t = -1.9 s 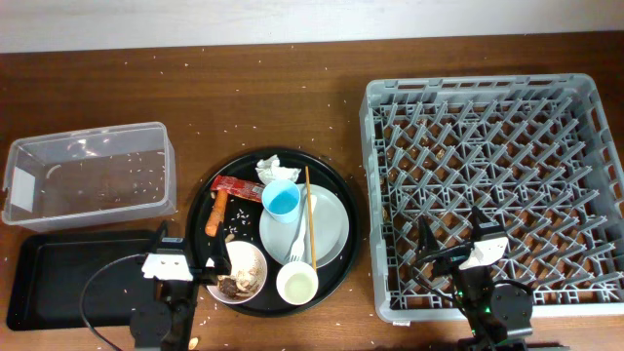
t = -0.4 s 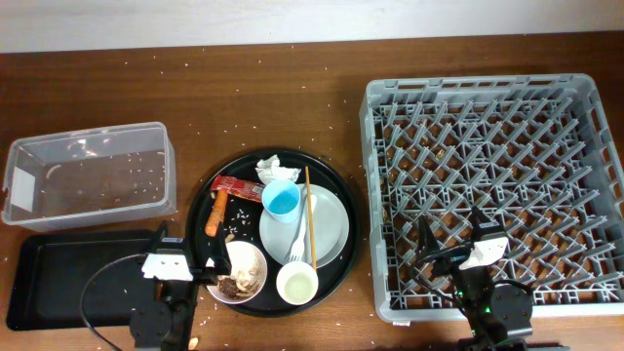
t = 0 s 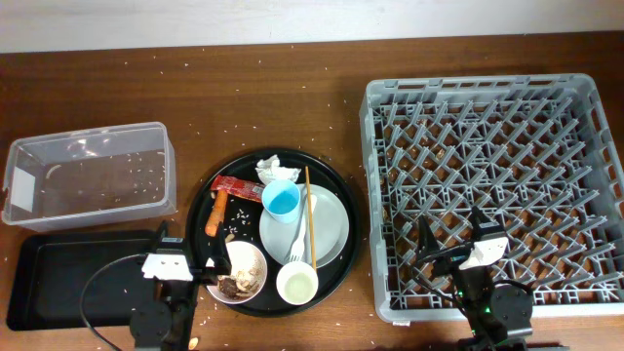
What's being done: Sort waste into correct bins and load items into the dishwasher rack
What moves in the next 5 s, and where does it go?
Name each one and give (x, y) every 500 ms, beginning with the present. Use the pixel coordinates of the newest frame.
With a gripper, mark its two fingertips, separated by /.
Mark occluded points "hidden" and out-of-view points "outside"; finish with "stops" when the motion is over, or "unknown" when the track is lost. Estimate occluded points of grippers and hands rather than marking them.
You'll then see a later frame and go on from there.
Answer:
blue cup: (281, 200) (281, 200) (281, 200) (281, 200) (287, 197) (301, 190) (316, 182) (325, 183) (513, 209) (549, 246) (546, 253)
white cup: (297, 283) (297, 283) (297, 283) (297, 283) (297, 283) (297, 283) (297, 283) (297, 283) (297, 283) (297, 283) (300, 270)
robot's left gripper: (168, 222)/(220, 223) (168, 222)/(220, 223) (168, 222)/(220, 223) (175, 211)/(230, 226) (249, 190)/(294, 200) (268, 174)/(268, 174) (312, 164)/(312, 164) (319, 169)/(319, 169) (297, 139)/(301, 162) (288, 146)/(303, 163) (272, 273)/(293, 280)
robot's right gripper: (422, 217)/(469, 210) (422, 217)/(469, 210) (422, 217)/(469, 210) (424, 232)/(467, 215) (419, 194)/(465, 192) (424, 203)/(473, 204) (348, 216)/(358, 184) (341, 211)/(348, 188) (522, 203)/(544, 219) (547, 212)/(579, 245) (472, 186)/(517, 197)

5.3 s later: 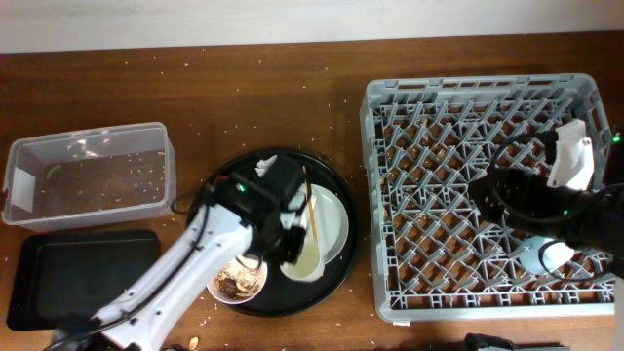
white cup: (302, 260) (321, 154) (412, 177) (503, 199) (558, 213) hidden hidden hidden (487, 253) stops
wooden chopstick: (311, 217) (313, 221) (313, 221) (313, 221) (313, 221) (313, 221) (313, 221) (337, 206) (382, 190) (392, 204) (389, 208)
white plastic fork: (302, 230) (302, 230) (302, 230) (302, 230) (302, 230) (302, 230) (302, 230) (302, 230) (302, 230) (302, 230) (343, 218)
robot's left gripper: (284, 263)/(284, 263) (311, 150)/(311, 150) (314, 152)/(314, 152) (327, 141)/(321, 161) (305, 151)/(326, 161) (243, 191)/(289, 192) (187, 185)/(238, 180) (145, 178)/(202, 166) stops
robot's right gripper: (470, 190)/(514, 203) (333, 198)/(360, 171) (329, 186)/(348, 155) (393, 178)/(415, 162) (519, 220)/(545, 241) (512, 182)/(562, 201) (356, 213)/(392, 205) (310, 227)/(326, 226) (399, 152)/(400, 152) (299, 215)/(316, 214) (307, 234)/(309, 234)

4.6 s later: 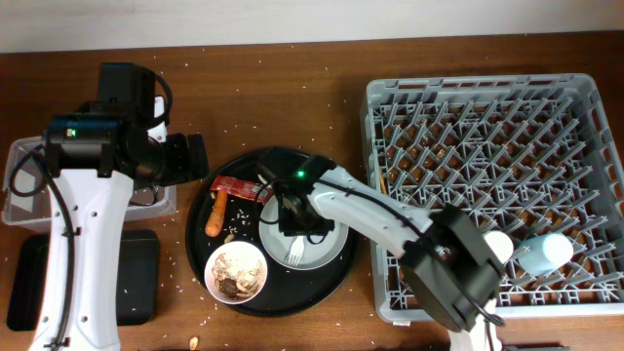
white plastic fork: (302, 230) (353, 215) (390, 193) stops
grey plate: (303, 226) (304, 227) (304, 228) (304, 228) (331, 183) (427, 152) (503, 129) (503, 136) (501, 146) (498, 157) (486, 165)
robot's right gripper: (293, 227)/(310, 227) (313, 211)/(315, 211) (349, 188)/(373, 184) (340, 230)/(350, 230) (378, 180)/(379, 180) (539, 133)/(540, 134) (505, 126)/(529, 122) (528, 154)/(544, 173) (564, 146)/(565, 146) (550, 148)/(550, 148) (460, 144)/(508, 143)

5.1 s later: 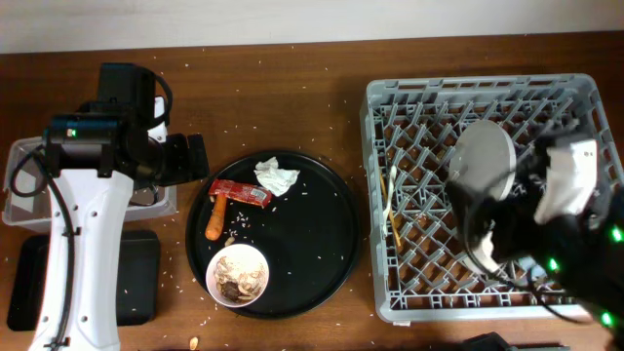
crumpled white napkin: (276, 176) (276, 176) (276, 176) (276, 177) (263, 161) hidden (154, 199) (154, 199) hidden hidden (154, 199)
red wrapper: (240, 193) (240, 193) (240, 193) (240, 193) (236, 198) (236, 198) (236, 199) hidden (114, 191) stops
carrot: (215, 213) (215, 213) (215, 213) hidden (215, 213) (215, 213) (215, 213) (215, 213) (215, 213) (171, 236) (115, 266)
robot's left gripper: (145, 178)/(202, 166) (144, 178)/(201, 165) (144, 178)/(201, 165) (237, 154)/(281, 157) (261, 163)/(261, 163) (139, 193)/(166, 182) (232, 222)/(252, 216) (231, 191)/(231, 191) (166, 193)/(198, 183) (213, 225)/(224, 225) (122, 276)/(129, 265)
robot's right gripper: (447, 183)/(510, 170) (447, 214)/(501, 214) (423, 216)/(470, 211) stops

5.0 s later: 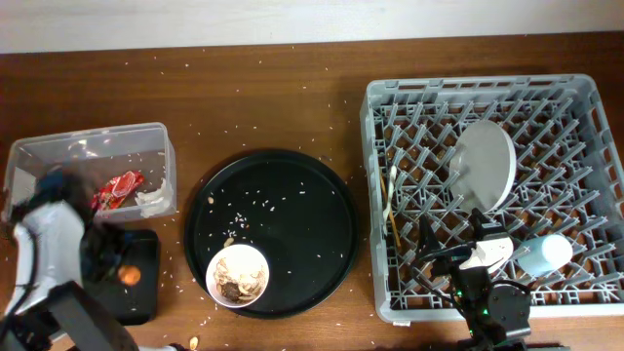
carrot: (115, 266) (118, 281) (122, 296) (123, 302) stops
pale pink bowl: (237, 275) (215, 261) (192, 247) (120, 262) (106, 258) (157, 218) (365, 101) (410, 144) (414, 151) (399, 161) (398, 160)
rice and food scraps: (238, 280) (215, 265) (192, 251) (126, 286) (109, 293) stops
robot's left gripper: (122, 276)/(129, 265) (245, 242)/(271, 246) (264, 258)/(264, 258) (137, 242)/(137, 242) (84, 247)/(84, 247) (123, 225)/(123, 225) (392, 112)/(392, 112) (424, 147)/(424, 147) (431, 152)/(431, 152) (326, 113)/(333, 98) (125, 239)/(190, 234)

